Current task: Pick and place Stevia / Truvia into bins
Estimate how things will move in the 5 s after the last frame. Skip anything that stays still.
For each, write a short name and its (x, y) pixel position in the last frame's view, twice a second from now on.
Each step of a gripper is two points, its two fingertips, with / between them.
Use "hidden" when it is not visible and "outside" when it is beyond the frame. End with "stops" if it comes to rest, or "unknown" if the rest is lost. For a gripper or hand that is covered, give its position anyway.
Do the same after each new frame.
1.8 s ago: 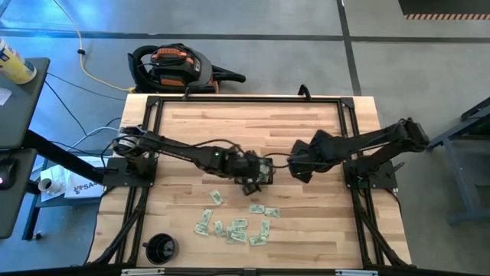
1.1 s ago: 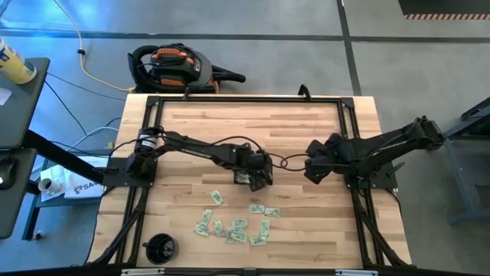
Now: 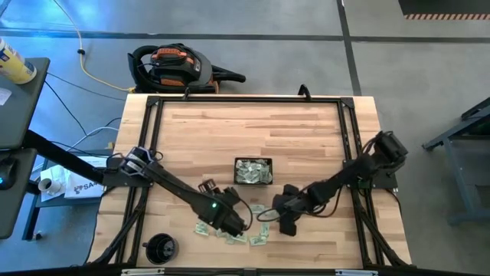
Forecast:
green sweetener packet 1: (273, 212) (273, 212) hidden hidden hidden (253, 170) stops
robot's left gripper: (219, 195)/(224, 205) (223, 207)/(229, 215) (206, 191)/(212, 198) (201, 189)/(207, 195) (206, 194)/(211, 200) (210, 195)/(217, 200) (213, 191)/(212, 202) (221, 190)/(215, 199) (217, 196)/(216, 197) (242, 168)/(242, 168) (249, 162)/(249, 174)
robot's right gripper: (278, 221)/(279, 207) (272, 214)/(275, 203) (277, 209)/(278, 206) (261, 181)/(261, 181) (257, 179)/(259, 174) (255, 171)/(258, 162) (265, 176)/(268, 166) (270, 180)/(272, 170) (281, 161)/(285, 151) (293, 139)/(300, 130) (298, 149)/(304, 140)

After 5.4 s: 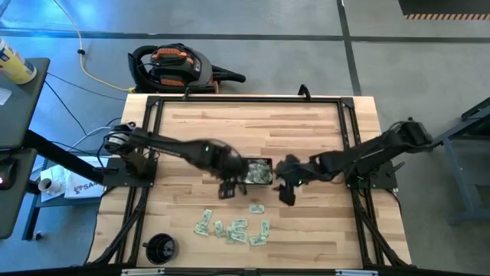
green sweetener packet 3: (257, 209) (257, 209) (257, 209) hidden (251, 171) (251, 171) (252, 172) (252, 172) hidden (252, 172) (252, 172)
green sweetener packet 4: (206, 217) hidden hidden (206, 217) (206, 217) hidden hidden hidden hidden (246, 170) (246, 170)
robot's left gripper: (233, 170)/(234, 185) (212, 194)/(215, 207) (199, 202)/(203, 213) (191, 209)/(196, 219) (193, 217)/(201, 224) (203, 211)/(211, 217) (209, 187)/(210, 188) (250, 162)/(251, 163) (243, 166)/(247, 171) (219, 179)/(224, 189) (192, 201)/(199, 208)
robot's right gripper: (273, 188)/(275, 179) (261, 217)/(261, 207) (259, 211)/(260, 207) (262, 185)/(262, 185) (258, 173)/(259, 169) (262, 176)/(267, 160) (280, 151)/(288, 137) (296, 144)/(305, 132) (294, 149)/(303, 137) (283, 210)/(277, 196) (268, 235)/(259, 225)

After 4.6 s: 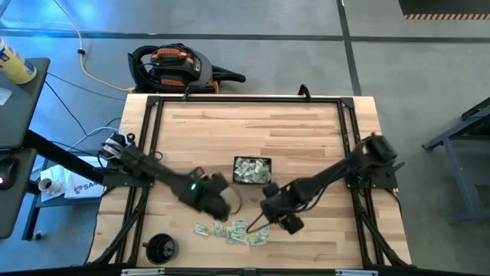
green sweetener packet 5: (265, 228) hidden hidden hidden (260, 174) stops
green sweetener packet 6: (201, 229) (201, 229) (201, 229) (201, 229) (201, 229) hidden hidden hidden (250, 168) stops
robot's left gripper: (213, 184)/(219, 194) (188, 204)/(196, 210) (179, 204)/(187, 210) (193, 219)/(200, 225) (198, 224)/(201, 233) (207, 219)/(207, 228) (217, 198)/(217, 198) (242, 165)/(242, 166) (243, 164)/(245, 175) (212, 188)/(217, 200) (208, 193)/(214, 205)
robot's right gripper: (280, 219)/(273, 206) (268, 236)/(258, 225) (268, 213)/(268, 212) (260, 177)/(260, 175) (258, 180)/(259, 166) (270, 170)/(272, 152) (277, 160)/(279, 143) (290, 136)/(296, 120) (282, 167)/(283, 151) (271, 218)/(267, 202) (264, 247)/(261, 230)

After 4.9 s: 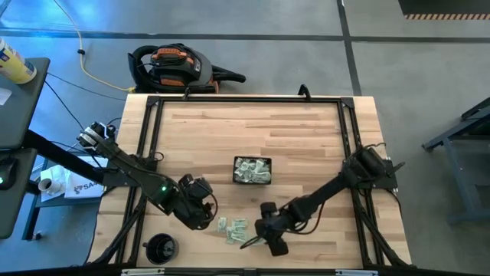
green sweetener packet 8: (258, 241) hidden hidden hidden (251, 172) stops
robot's left gripper: (208, 193)/(214, 205) (203, 190)/(209, 202) (200, 190)/(206, 202) (200, 187)/(207, 198) (201, 193)/(207, 204) (206, 196)/(212, 207) (218, 219)/(227, 225) (213, 217)/(221, 222) (221, 212)/(221, 213) (219, 200)/(222, 214) (219, 198)/(224, 210)
robot's right gripper: (266, 244)/(262, 228) (259, 245)/(256, 230) (259, 231)/(259, 230) (260, 172)/(260, 171) (257, 171)/(257, 168) (258, 167)/(258, 161) (260, 174)/(263, 162) (262, 175)/(267, 162) (262, 173)/(268, 160) (268, 173)/(273, 160) (268, 171)/(274, 158)

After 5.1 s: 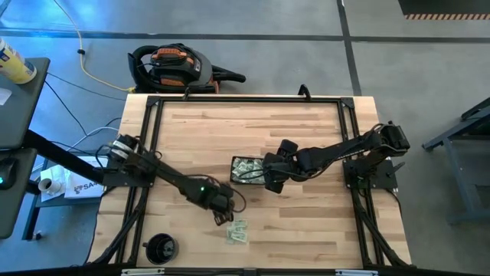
green sweetener packet 9: (240, 223) (240, 223) (240, 223) (240, 223) (240, 223) (240, 223) (240, 220) (241, 199) (246, 165) stops
robot's left gripper: (219, 198)/(224, 208) (223, 191)/(224, 191) (251, 173)/(251, 173) (252, 166)/(254, 174) (224, 182)/(227, 194) (202, 206)/(208, 215) (202, 206)/(209, 214) (200, 202)/(206, 210) (216, 208)/(221, 215) (227, 218)/(232, 225) (224, 228)/(229, 236)
robot's right gripper: (269, 171)/(274, 158) (271, 168)/(276, 155) (285, 150)/(292, 139) (285, 151)/(293, 139) (273, 187)/(275, 173) (250, 223)/(249, 210) (242, 227)/(242, 216) (239, 198)/(239, 197) (252, 168)/(252, 167) (255, 179)/(259, 166) (259, 189)/(263, 173)

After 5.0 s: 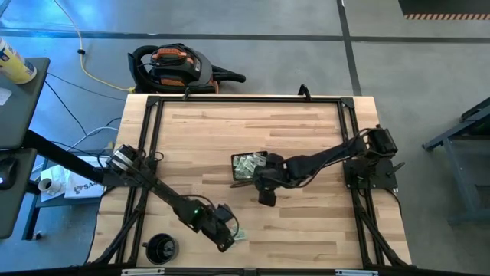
green sweetener packet 10: (234, 229) (234, 229) (234, 229) (235, 227) (242, 213) (241, 196) (241, 197) (241, 197) (242, 189) hidden hidden
green sweetener packet 11: (238, 235) (238, 235) (238, 235) (238, 235) hidden hidden (245, 202) (245, 202) (244, 194) stops
green sweetener packet 12: hidden hidden hidden (230, 239) hidden (235, 203) (235, 203) (235, 203) hidden hidden hidden
robot's left gripper: (224, 228)/(229, 236) (223, 220)/(223, 221) (209, 217)/(210, 218) (206, 212)/(208, 215) (207, 214)/(208, 215) (207, 212)/(208, 213) (217, 205)/(222, 209) (228, 203)/(238, 211) (232, 192)/(233, 193) (221, 186)/(221, 186) (246, 157)/(246, 158)
robot's right gripper: (259, 189)/(263, 173) (257, 192)/(261, 176) (248, 228)/(248, 224) (237, 242)/(237, 242) (240, 233)/(240, 233) (237, 198)/(237, 197) (258, 173)/(259, 169) (268, 164)/(275, 149) (269, 158)/(275, 143) (273, 153)/(279, 138) (282, 150)/(289, 135)

